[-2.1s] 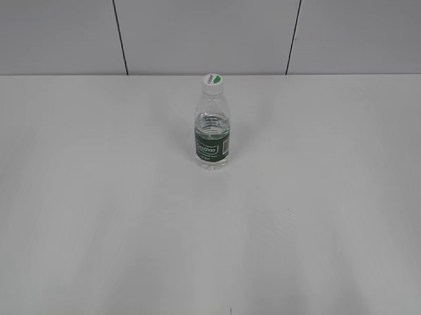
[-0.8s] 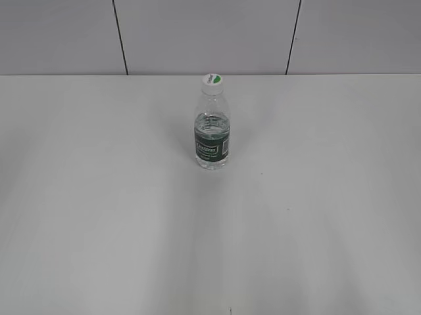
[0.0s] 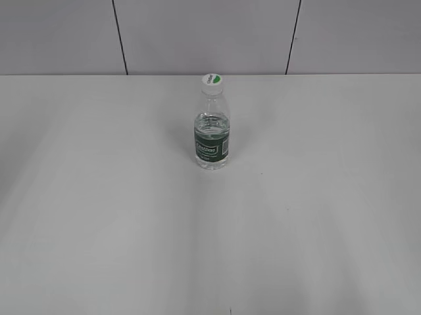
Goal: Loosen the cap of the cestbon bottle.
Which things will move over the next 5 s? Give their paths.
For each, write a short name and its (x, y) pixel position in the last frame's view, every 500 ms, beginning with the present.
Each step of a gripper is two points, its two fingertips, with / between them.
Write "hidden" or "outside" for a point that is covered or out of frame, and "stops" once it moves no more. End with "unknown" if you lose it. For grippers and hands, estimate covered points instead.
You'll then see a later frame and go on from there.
robot's left gripper: outside outside (32, 9)/(58, 17) (57, 43)/(81, 53) (67, 70)/(89, 80) (104, 106)/(119, 120) (134, 127)/(145, 144) (175, 125)/(185, 142) (189, 125)/(202, 144) (190, 131)/(206, 151) (199, 127)/(215, 147)

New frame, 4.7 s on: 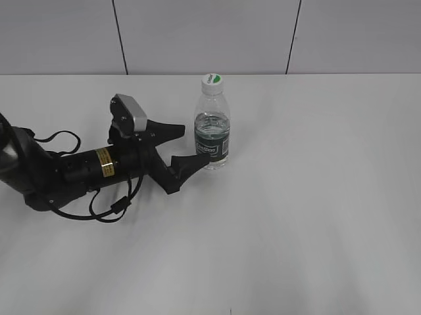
clear water bottle with green label: (212, 127) (212, 127) (212, 127) (212, 127) (212, 127) (212, 126) (211, 125) (211, 127) (213, 134) (212, 161) (210, 164)
white and green bottle cap: (212, 83) (212, 83) (212, 83) (212, 83) (212, 83) (212, 83) (211, 82) (211, 84) (214, 91) (216, 114) (214, 117)
robot's left gripper: (191, 133)/(207, 153) (207, 130)/(224, 150) (203, 127)/(222, 145) (207, 132)/(225, 150) (208, 128)/(227, 146) (214, 129)/(232, 147) (215, 124)/(233, 141) (218, 127)/(231, 139) (223, 136)/(234, 150) (224, 160)/(231, 178) (223, 171)/(230, 190)

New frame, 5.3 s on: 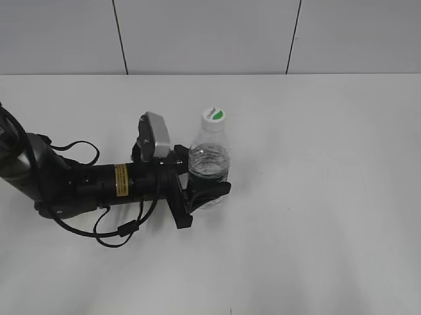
clear water bottle with green label: (209, 164) (209, 163) (209, 162) (208, 160) (206, 157) stops
white and green bottle cap: (213, 119) (212, 117) (212, 117) (211, 115) (209, 111) stops
robot's left gripper: (221, 165)/(229, 184) (220, 164)/(228, 182) (220, 164)/(228, 182) (219, 162)/(227, 180) (217, 159)/(226, 176) stops
robot's right gripper: outside outside outside outside outside outside (420, 58)/outside (350, 68)/(387, 58) (291, 81)/(327, 69) (224, 67)/(259, 57) (192, 80)/(226, 72)

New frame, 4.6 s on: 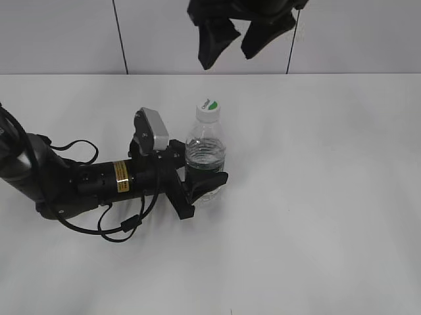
robot's right gripper: (206, 64)/(241, 54) (188, 90)/(222, 82) (187, 94)/(225, 91) (185, 110)/(225, 111) (192, 107)/(226, 108) (193, 107)/(226, 107) (193, 110)/(226, 110) (193, 111)/(226, 109) (188, 113)/(220, 112) (189, 114)/(222, 111) (189, 107)/(219, 104)

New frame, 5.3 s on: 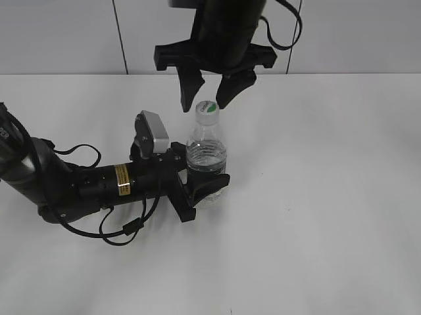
robot's right gripper: (187, 107)/(216, 104) (188, 121)/(217, 117) (194, 109)/(223, 104) (192, 111)/(221, 107) (192, 112)/(221, 108) (194, 112)/(215, 109) (189, 117)/(215, 113) (193, 117)/(213, 113) (194, 118)/(212, 112) (198, 121)/(208, 109) (203, 123)/(203, 107)

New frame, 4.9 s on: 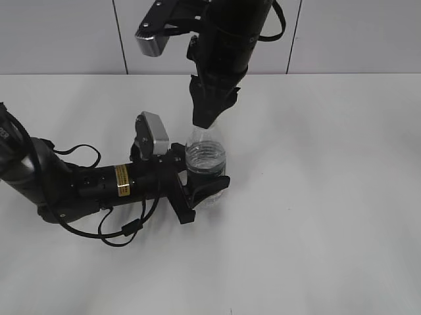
robot's right gripper: (202, 123)/(203, 107) (206, 123)/(200, 107) (211, 122)/(195, 108) (210, 126)/(196, 104) (198, 108)/(204, 79) (183, 95)/(218, 85) (182, 100)/(220, 95) (187, 118)/(222, 113) stops

